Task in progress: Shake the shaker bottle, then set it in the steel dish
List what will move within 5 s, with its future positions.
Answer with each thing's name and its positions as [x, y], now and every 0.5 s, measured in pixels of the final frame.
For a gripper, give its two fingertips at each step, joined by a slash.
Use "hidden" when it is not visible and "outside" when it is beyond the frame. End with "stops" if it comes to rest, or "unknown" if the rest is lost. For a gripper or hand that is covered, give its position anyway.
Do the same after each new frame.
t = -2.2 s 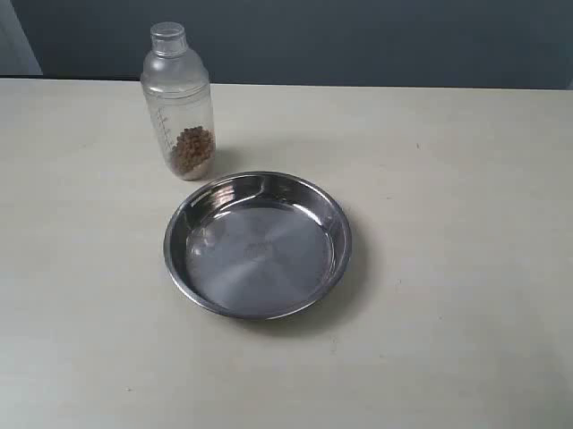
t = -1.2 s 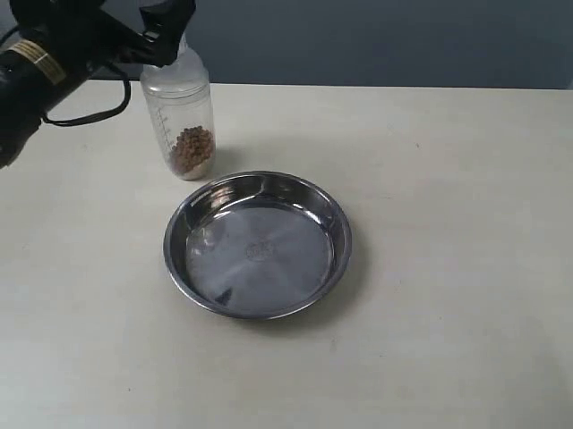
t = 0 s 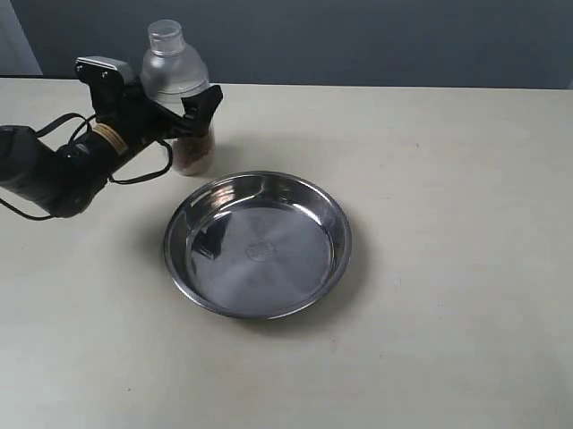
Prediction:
clear shaker bottle with pellets: [179, 102] [180, 101] [177, 86] [173, 71] [171, 84] [168, 104] [214, 130] [238, 152] [244, 165] [260, 172] [269, 188]
robot's left gripper: [166, 71]/[218, 82] [172, 86]/[222, 97] [182, 89]/[223, 102] [172, 78]/[216, 87] outside/[225, 3] [183, 53]/[245, 86] [175, 104]/[239, 115] [223, 138]/[287, 162] [257, 170]/[312, 215] [250, 157]/[310, 194] [278, 122]/[343, 159]

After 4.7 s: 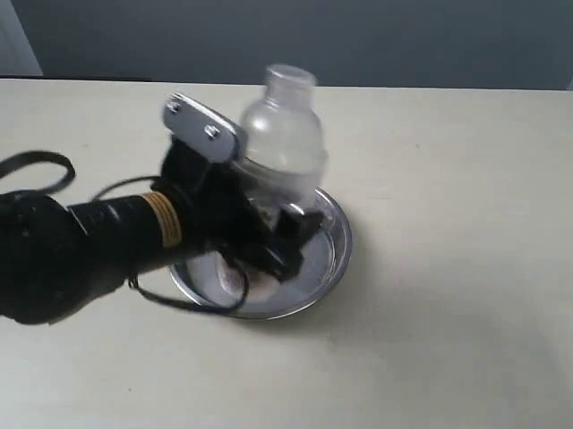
clear shaker bottle with pellets: [270, 186] [267, 189] [275, 181] [280, 184] [277, 187] [274, 171] [270, 143] [274, 121] [278, 131] [286, 134] [294, 123]
robot's left gripper: [269, 172]/[326, 214] [268, 104]/[337, 134] [267, 171]/[327, 204] [282, 87]/[351, 121] [271, 92]/[342, 124] [265, 69]/[338, 95] [254, 126]/[321, 151] [258, 148]/[322, 174] [273, 66]/[346, 100] [272, 38]/[350, 69] [277, 25]/[358, 57]

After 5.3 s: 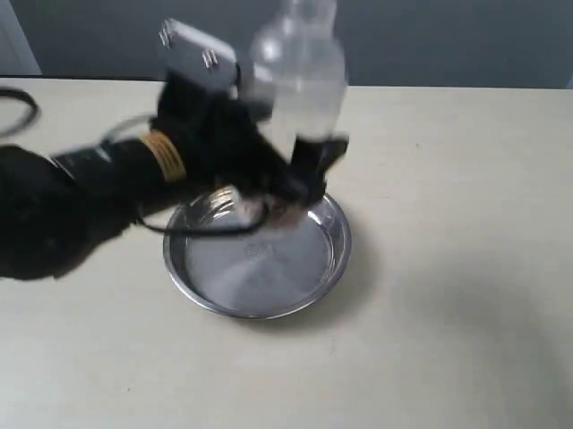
clear shaker bottle with pellets: [291, 109] [280, 18] [261, 56] [259, 117] [265, 98] [263, 88] [267, 90] [249, 56] [238, 52] [255, 82] [272, 119]
robot's left gripper: [274, 102]/[343, 137] outside [240, 145]/[304, 169] [244, 157]/[305, 188] [252, 139]/[314, 170] [245, 156]/[307, 185] [254, 142]/[316, 173] [228, 157]/[288, 184] [221, 112]/[287, 138] [221, 21]/[298, 46] [267, 8]/[342, 39]

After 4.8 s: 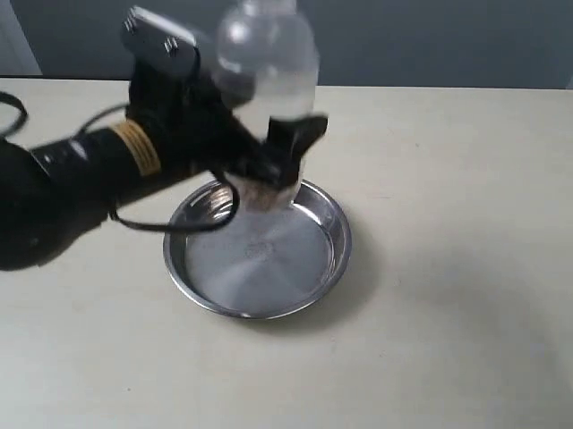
clear shaker bottle with pellets: [265, 100] [283, 147] [270, 177] [279, 164] [292, 144] [293, 163] [272, 163] [272, 175] [262, 177] [265, 181] [270, 184]
robot's left gripper: [259, 64]/[327, 98] [276, 120]/[336, 149] [263, 149]/[321, 177] [274, 139]/[332, 166] [287, 126]/[345, 152] [286, 145]/[340, 172] [261, 143]/[316, 166] [261, 155]/[313, 179] [250, 160]/[305, 187] [264, 161]/[319, 195] [268, 149]/[323, 183]

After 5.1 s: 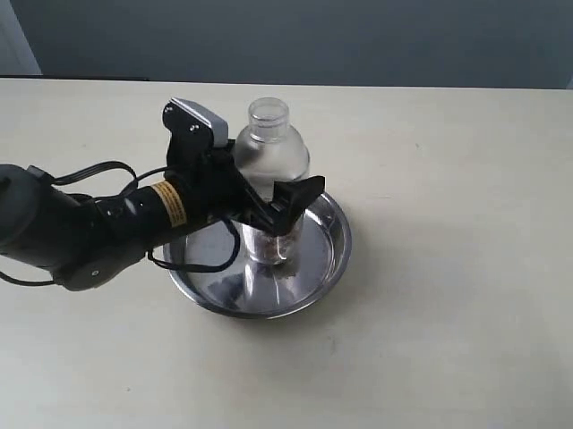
robot's left gripper: [267, 141]/[324, 175] [258, 91]/[322, 130] outside outside outside outside stops

